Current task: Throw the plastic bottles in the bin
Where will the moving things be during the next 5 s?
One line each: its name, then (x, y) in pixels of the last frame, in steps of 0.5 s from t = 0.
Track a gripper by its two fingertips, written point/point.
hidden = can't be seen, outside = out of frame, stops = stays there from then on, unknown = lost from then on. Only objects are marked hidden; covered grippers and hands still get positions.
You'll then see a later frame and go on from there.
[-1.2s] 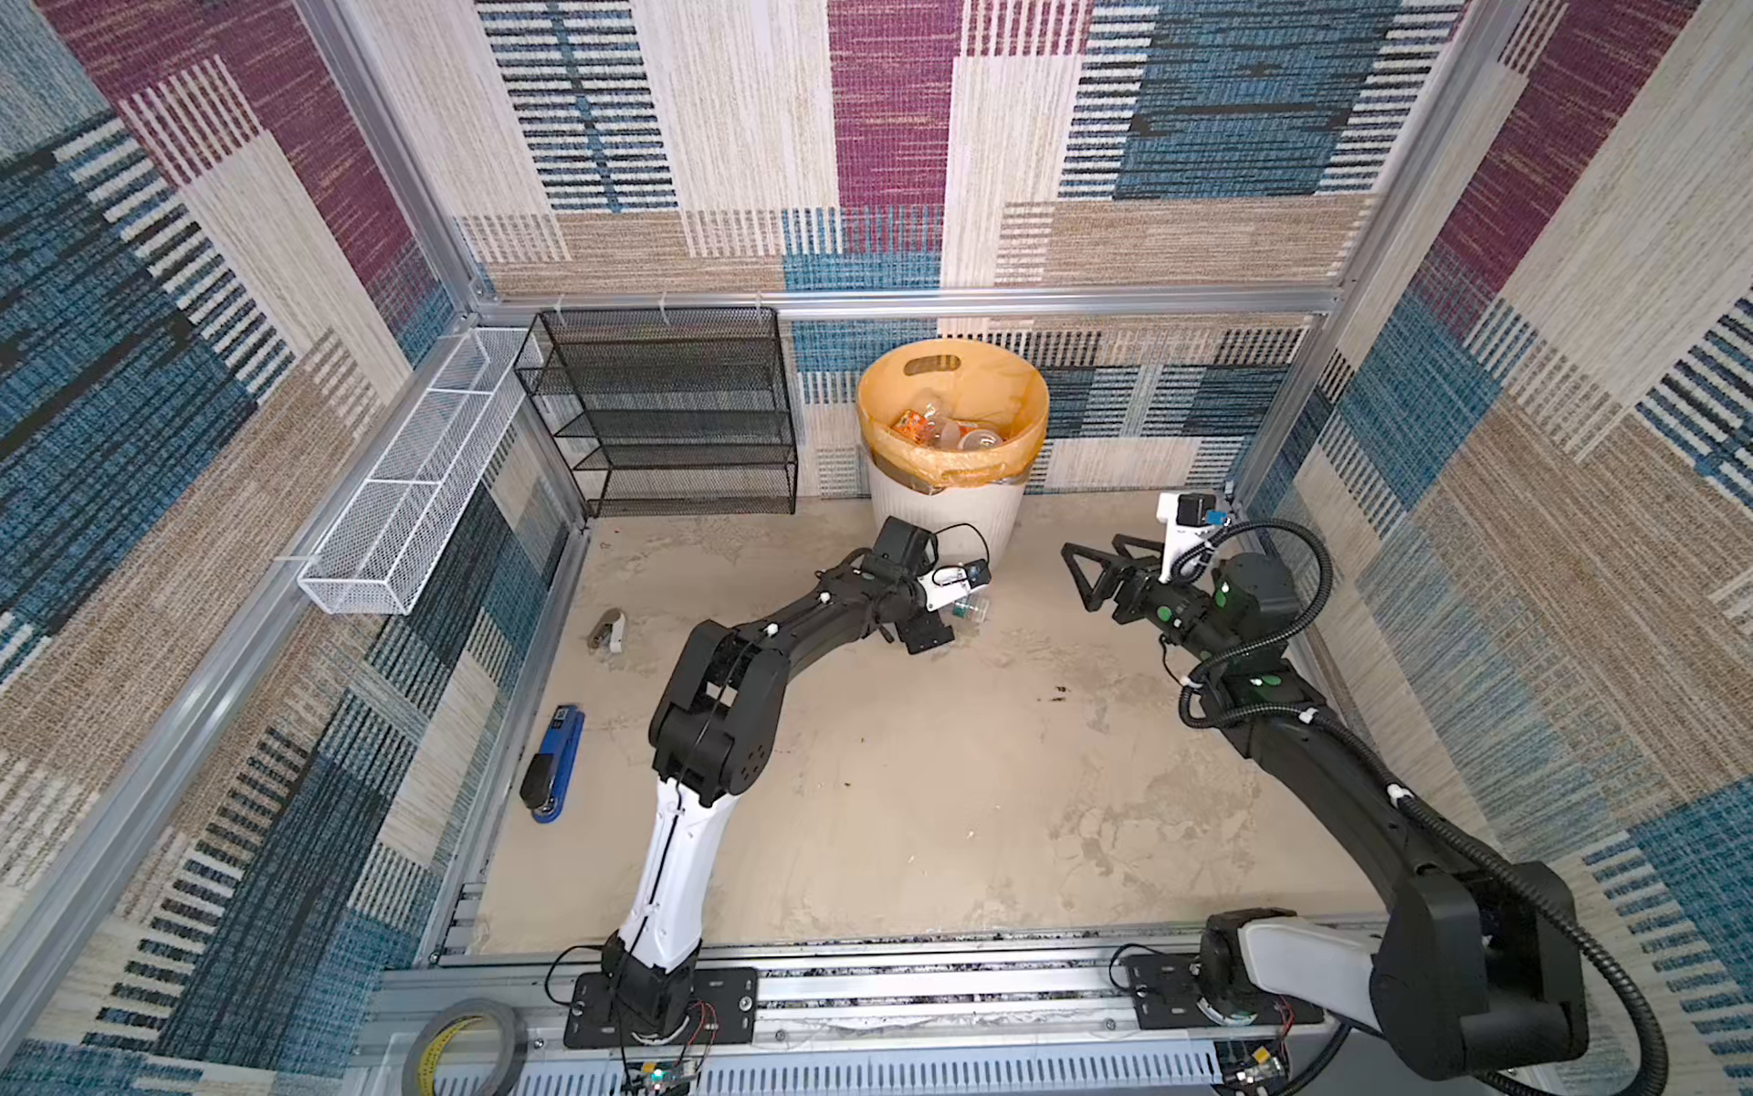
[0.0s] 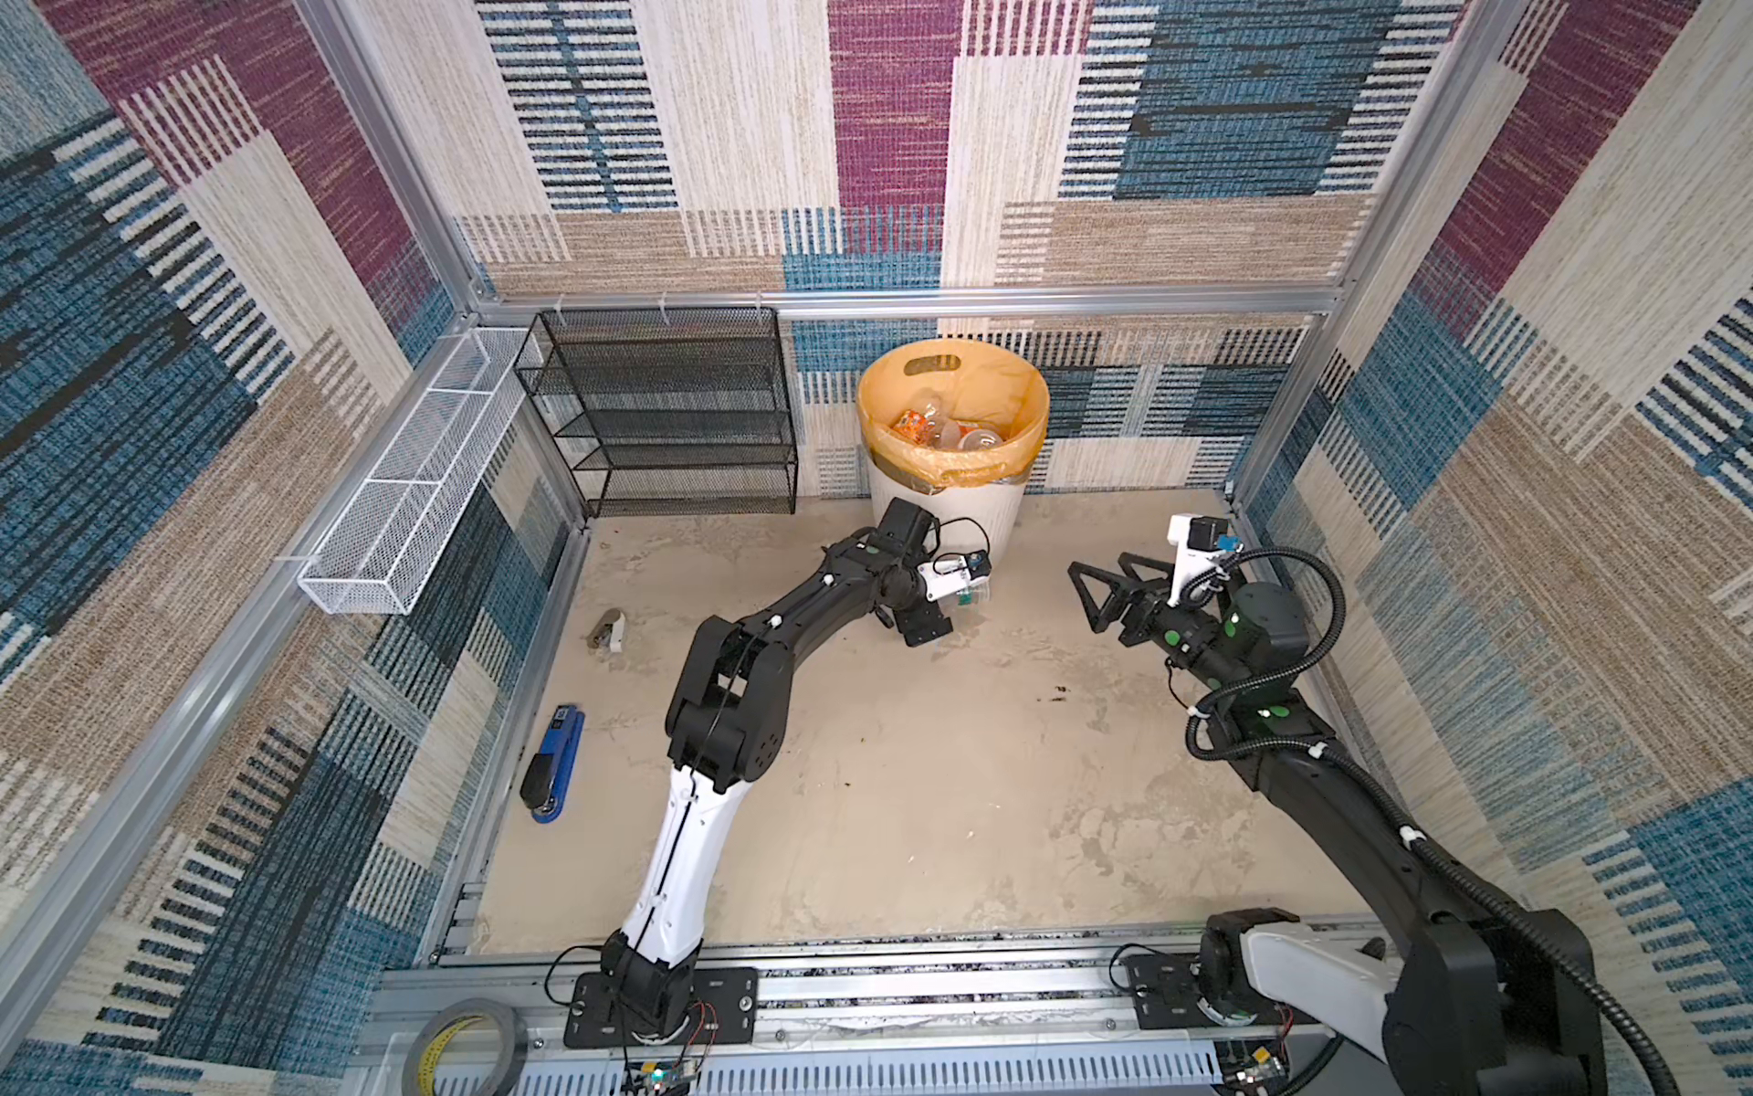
clear plastic bottle with green label: (950, 603) (948, 606) (959, 619) (964, 619) (965, 621) (964, 622) (937, 581) (934, 353) (976, 348) (964, 433) (964, 433)
left gripper: (945, 633)/(953, 595) (929, 636)/(939, 595) (939, 658)/(948, 614) (950, 645)/(950, 606) (948, 650)/(947, 610) (944, 648)/(937, 607) (923, 627)/(896, 562) (939, 401)/(893, 391) (940, 366)/(919, 374) (835, 496)/(827, 532) (795, 552)/(760, 577)
right gripper: (1071, 564)/(1120, 556) (1068, 570)/(1120, 562) (1065, 570)/(1115, 559) (1065, 573)/(1115, 565) (1066, 576)/(1115, 570) (1067, 577)/(1116, 572) (1060, 570)/(1109, 567) (1058, 572)/(1108, 569) (1063, 580)/(1112, 574) (1063, 573)/(1112, 570) (1095, 594)/(1150, 592)

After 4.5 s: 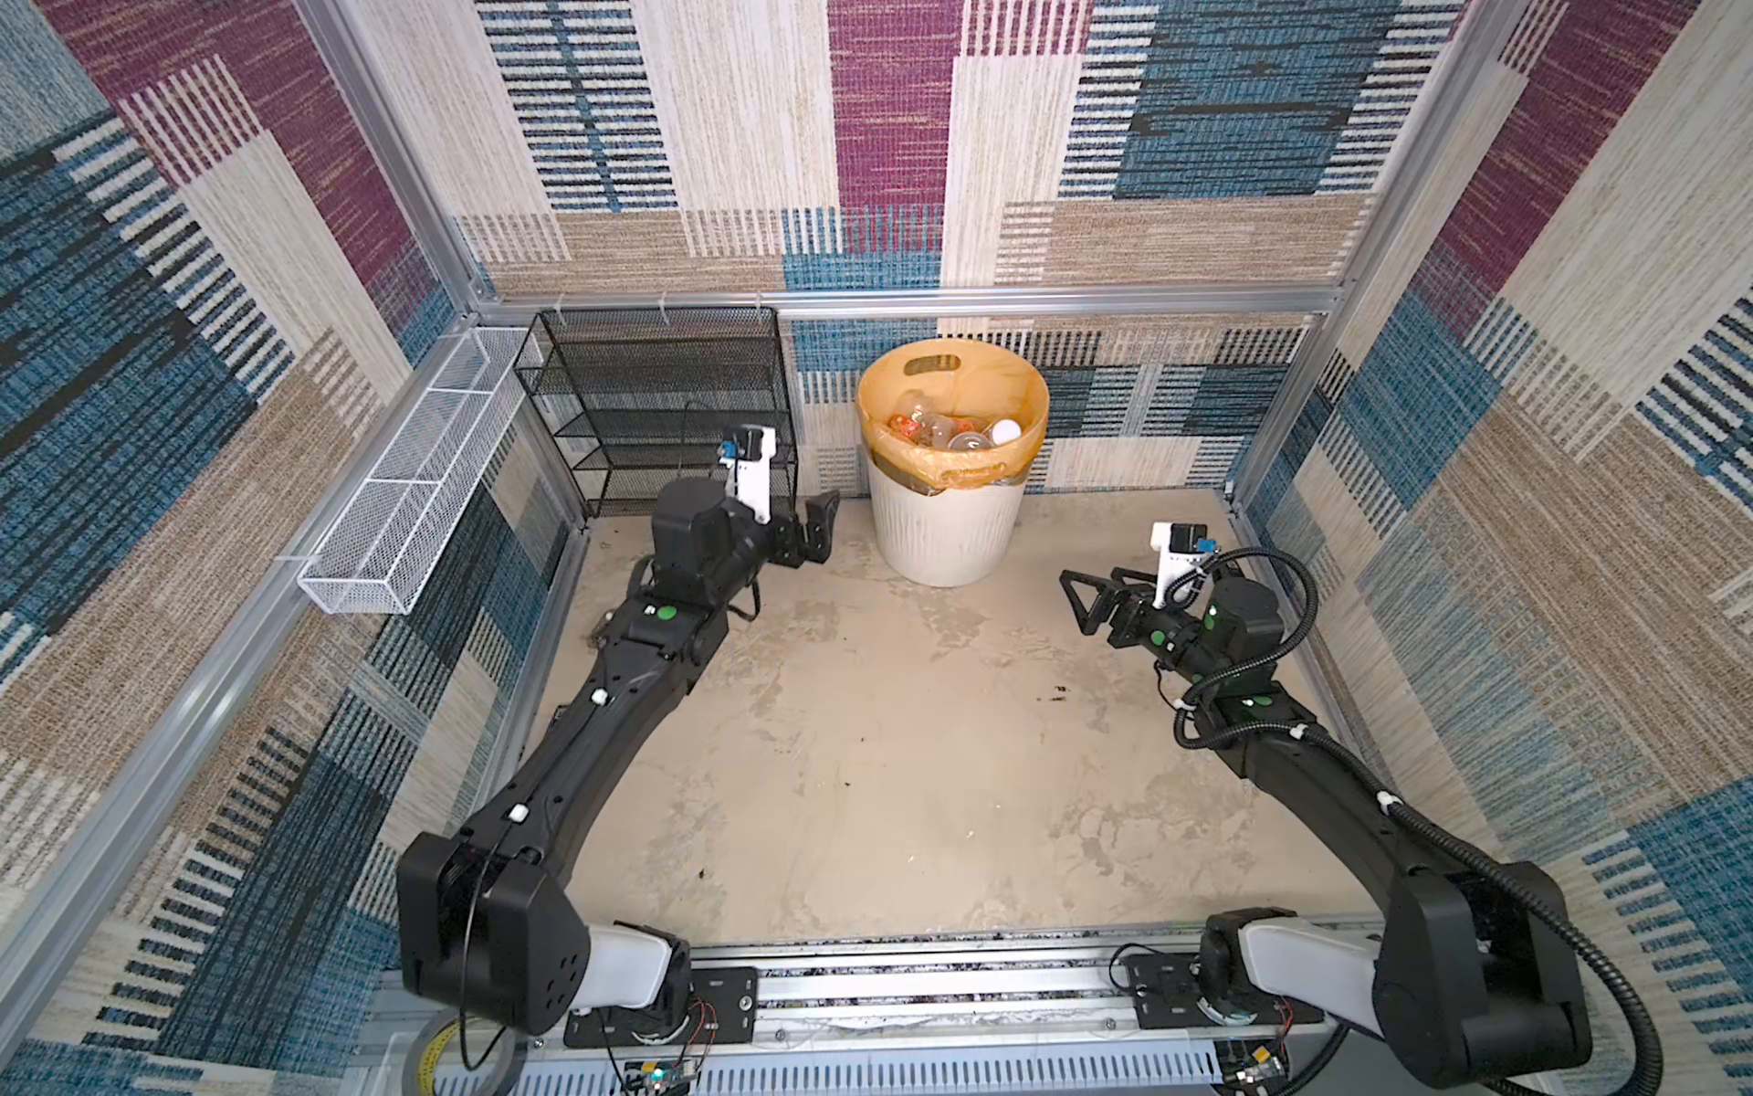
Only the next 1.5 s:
left gripper: (835, 496)/(827, 532) (795, 552)/(760, 577) (755, 608)/(692, 622) (723, 652)/(638, 658)
right gripper: (1063, 573)/(1112, 570) (1095, 594)/(1150, 592) (1127, 616)/(1188, 615) (1153, 633)/(1219, 633)

